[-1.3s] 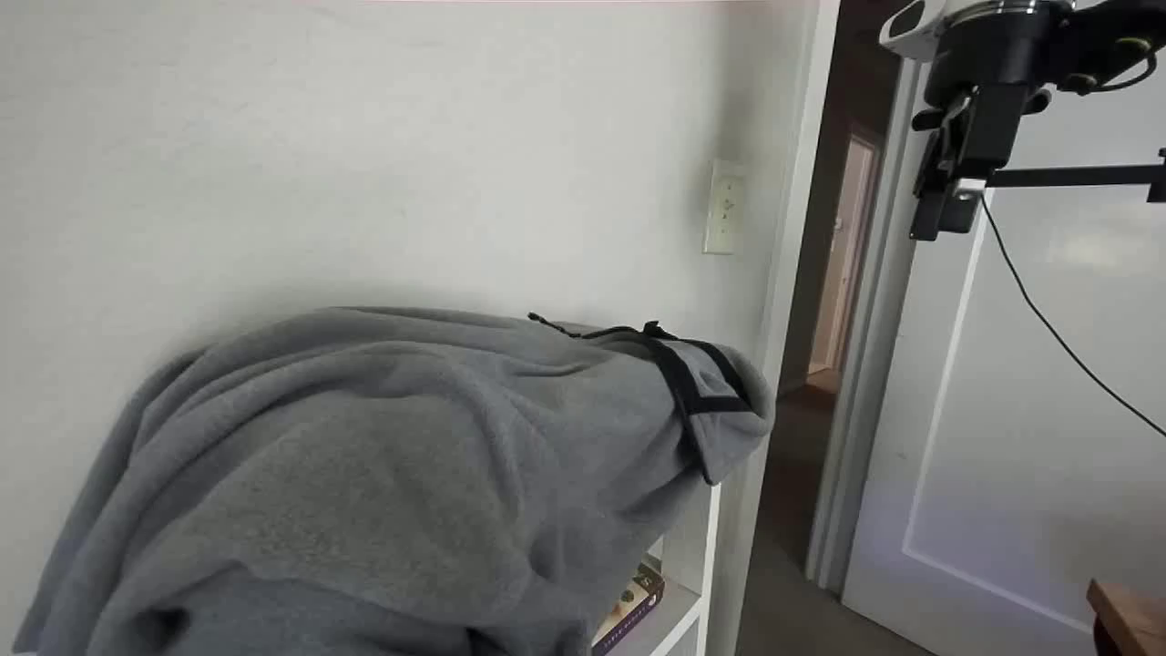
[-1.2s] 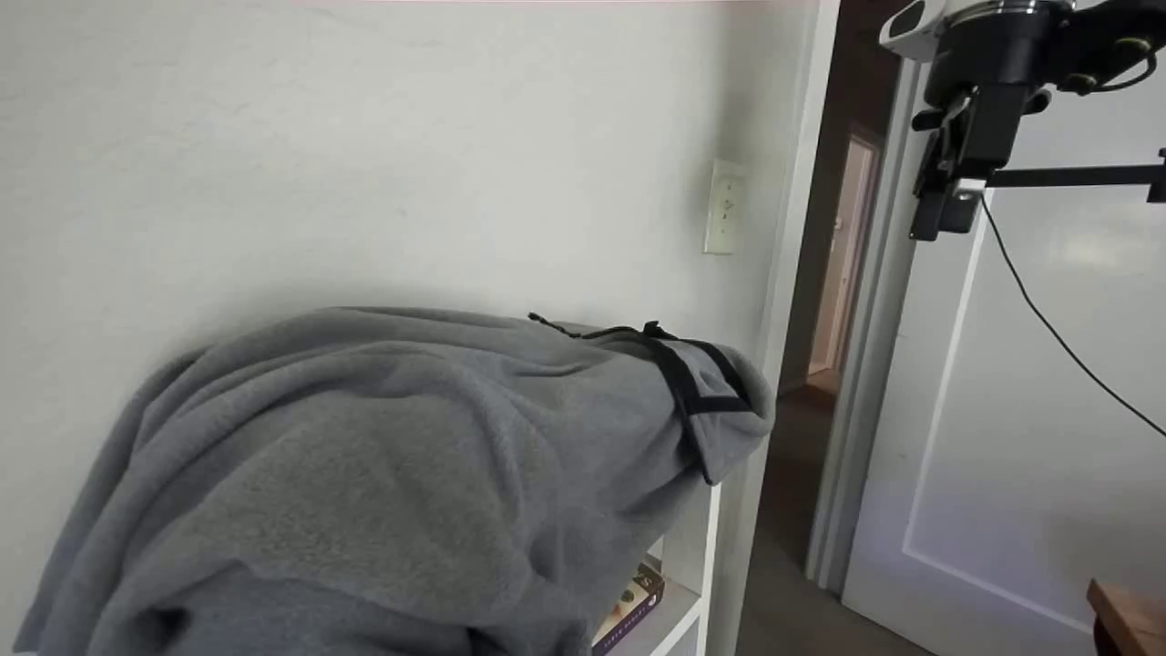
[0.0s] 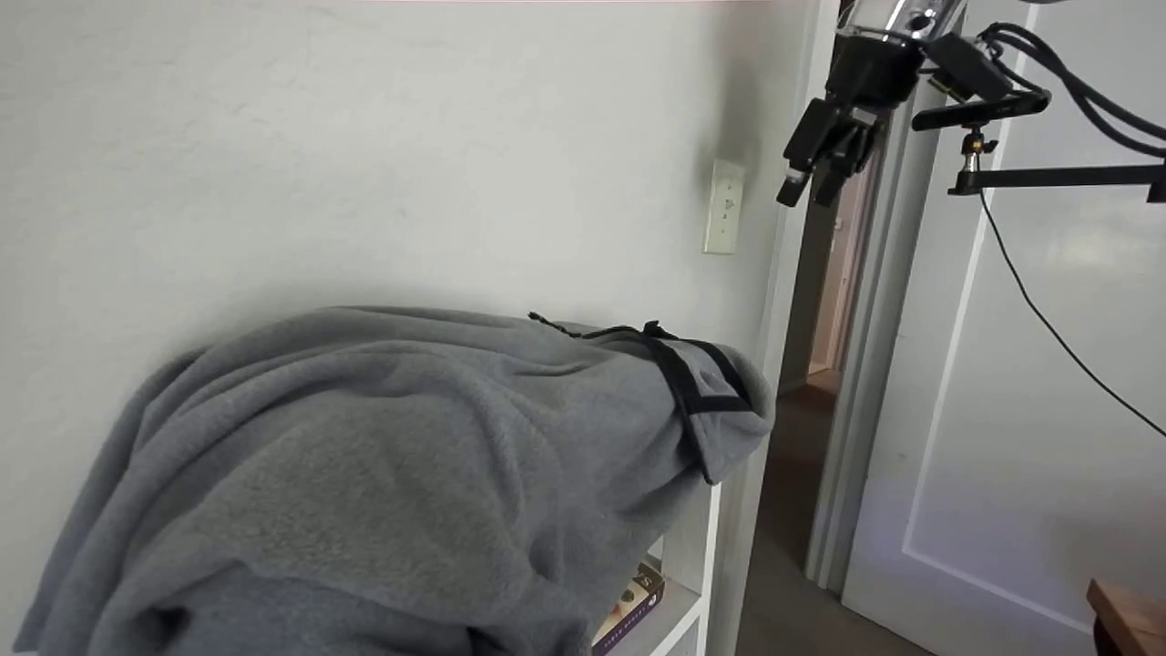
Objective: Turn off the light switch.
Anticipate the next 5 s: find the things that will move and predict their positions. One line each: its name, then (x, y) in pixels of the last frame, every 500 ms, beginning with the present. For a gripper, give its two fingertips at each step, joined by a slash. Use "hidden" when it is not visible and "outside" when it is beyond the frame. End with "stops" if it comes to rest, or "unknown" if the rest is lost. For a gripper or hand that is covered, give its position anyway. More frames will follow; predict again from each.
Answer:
gripper: (821, 206)/(787, 205) (788, 197)/(750, 196) (779, 198)/(741, 198) (776, 205)/(737, 204) (762, 207)/(724, 205) (750, 207)/(725, 206) (745, 207)/(726, 206) (736, 206)/(730, 206) (736, 206)/(732, 206) (737, 211)/(733, 211) (738, 225)/(732, 225)

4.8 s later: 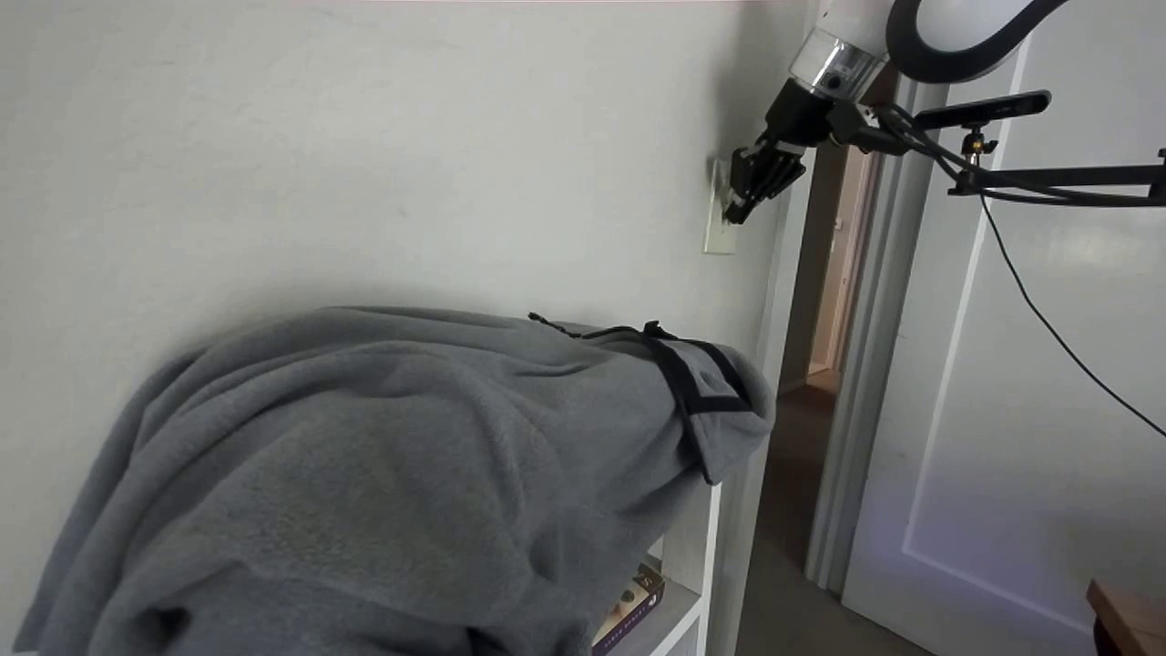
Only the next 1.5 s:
gripper: (735, 221)/(731, 221) (752, 242)/(734, 243) (803, 233)/(766, 234) (843, 196)/(806, 189)

